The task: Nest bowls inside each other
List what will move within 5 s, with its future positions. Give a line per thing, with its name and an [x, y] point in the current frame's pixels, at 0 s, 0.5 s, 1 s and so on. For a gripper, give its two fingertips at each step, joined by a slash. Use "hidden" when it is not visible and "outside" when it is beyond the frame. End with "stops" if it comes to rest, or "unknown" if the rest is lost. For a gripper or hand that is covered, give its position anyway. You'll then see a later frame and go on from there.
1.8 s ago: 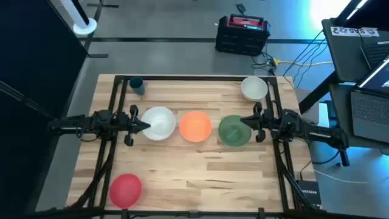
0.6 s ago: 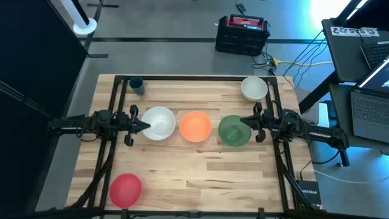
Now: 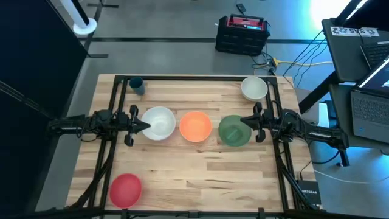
orange bowl: [195, 127] [195, 127] [195, 127] [195, 127] [195, 127] [195, 127] [196, 122] [185, 121] [167, 122] [157, 123] [158, 123]
robot's left gripper: [151, 126]/[151, 126] [150, 124]/[150, 124] [155, 109]/[155, 111] [181, 95]/[184, 100] [191, 106]/[193, 112] [189, 112]/[191, 118] [194, 110]/[194, 112] [169, 97]/[169, 97] [155, 105]/[155, 105] [155, 112]/[155, 112] [155, 106]/[156, 110]

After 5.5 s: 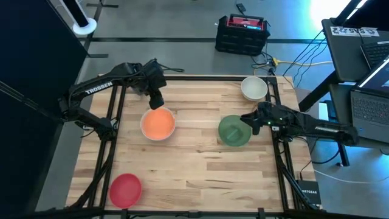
translucent green bowl: [235, 131] [235, 131] [235, 131] [235, 131] [218, 127] [188, 122] [162, 118] [157, 121] [154, 122] [157, 123] [158, 123]
robot's left gripper: [160, 93]/[162, 99] [159, 96]/[161, 102] [156, 99]/[157, 105] [156, 98]/[157, 105] [155, 99]/[155, 106] [140, 98]/[141, 104] [131, 98]/[133, 104] [131, 98]/[133, 104] [131, 97]/[133, 103] [135, 96]/[137, 102] [152, 109]/[152, 116]
robot's right gripper: [240, 119]/[241, 116] [238, 115]/[241, 112] [240, 118]/[241, 115] [238, 120]/[238, 119] [223, 116]/[223, 116] [182, 102]/[182, 102] [170, 108]/[170, 108] [168, 111]/[168, 110] [165, 119]/[168, 115] [171, 110]/[174, 104] [185, 93]/[187, 86]

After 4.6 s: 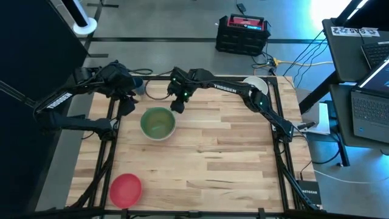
large white bowl: [158, 123] [158, 123] [158, 123] [164, 122] [170, 121] [192, 119] [199, 122] stops
orange bowl: [158, 123] [158, 123] [158, 123] [164, 122] [170, 120] [192, 118] [199, 122] stops
translucent green bowl: [158, 123] [158, 123] [158, 123] [164, 121] [170, 120] [192, 117] [199, 121] stops
robot's left gripper: [136, 95]/[138, 101] [154, 115]/[153, 121] [154, 133]/[154, 139] [160, 137]/[159, 142] [170, 135]/[169, 137] [188, 132]/[188, 133] [194, 137]/[193, 138] [195, 135]/[192, 141] [186, 120]/[184, 128] [164, 99]/[165, 108] [154, 92]/[155, 101]
robot's right gripper: [172, 108]/[175, 102] [188, 88]/[190, 80] [210, 70]/[212, 60] [217, 73]/[220, 63] [230, 75]/[233, 65] [247, 73]/[251, 64] [250, 74]/[254, 64] [248, 80]/[251, 70] [235, 89]/[238, 81] [243, 96]/[249, 91] [240, 99]/[246, 94]

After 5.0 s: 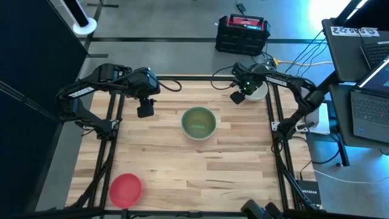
small white bowl: [254, 89] [254, 88] [224, 97] [204, 106] [201, 115] [198, 121] stops
red bowl: [125, 190] [125, 190] [125, 190] [125, 190] [125, 190] [125, 190] [125, 190] [125, 190] [125, 190] [133, 186] [141, 181]
robot's left gripper: [154, 92]/[155, 101] [152, 91]/[153, 100] [152, 88]/[153, 97] [150, 88]/[153, 97] [151, 89]/[153, 98] [151, 90]/[153, 98] [140, 150]/[138, 158] [132, 170]/[129, 177] [131, 170]/[129, 177] [132, 177]/[132, 177] [135, 178]/[135, 178]
robot's right gripper: [240, 99]/[246, 94] [243, 96]/[243, 96] [222, 106]/[222, 106] [198, 126]/[198, 126] [196, 134]/[196, 134] [198, 135]/[199, 129] [208, 121]/[210, 111] [210, 119]/[213, 109] [210, 120]/[213, 110] [210, 120]/[213, 110] [213, 120]/[216, 110]

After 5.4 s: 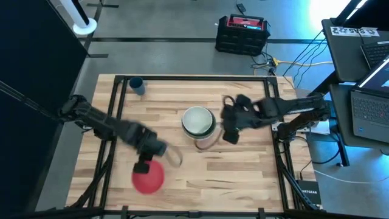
red bowl: [148, 177] [179, 127] [196, 120] stops
dark blue cup: [137, 86] [137, 86] [137, 86] [137, 86] [137, 86] [137, 86] [137, 86] [137, 86] [137, 86] [150, 99] [164, 114]
robot's left gripper: [150, 160]/[150, 160] [180, 117]/[180, 117] [194, 105]/[194, 105] [196, 105]/[196, 105] [198, 104]/[198, 106] [187, 92]/[188, 96] [150, 79]/[153, 83] [138, 83]/[142, 87] [139, 86]/[142, 90] [152, 96]/[152, 96] [165, 122]/[165, 122]
robot's right gripper: [223, 123]/[227, 113] [236, 144]/[241, 136] [237, 149]/[242, 143] [237, 150]/[242, 143] [236, 150]/[241, 143] [237, 150]/[242, 143] [236, 149]/[241, 141] [236, 149]/[241, 142] [236, 149]/[242, 143] stops

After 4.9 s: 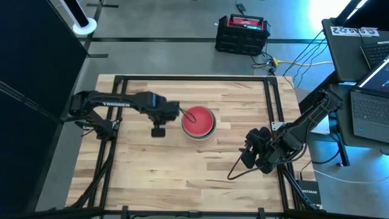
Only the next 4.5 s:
dark blue cup: [162, 111] [166, 118] [167, 122] stops
robot's left gripper: [163, 119]/[163, 119] [167, 128]/[167, 128] [166, 130]/[166, 130] [167, 129]/[167, 129] [167, 128]/[167, 130] [160, 122]/[159, 124] [136, 118]/[136, 118] [135, 119]/[135, 119] [146, 115]/[146, 115] [149, 124]/[149, 124]
robot's right gripper: [239, 149]/[244, 142] [239, 151]/[244, 143] [239, 151]/[244, 144] [239, 151]/[244, 144] [239, 151]/[244, 144] [240, 150]/[244, 144] [240, 146]/[242, 143] [234, 137]/[235, 137] [233, 132]/[233, 132] [233, 132]/[233, 132]

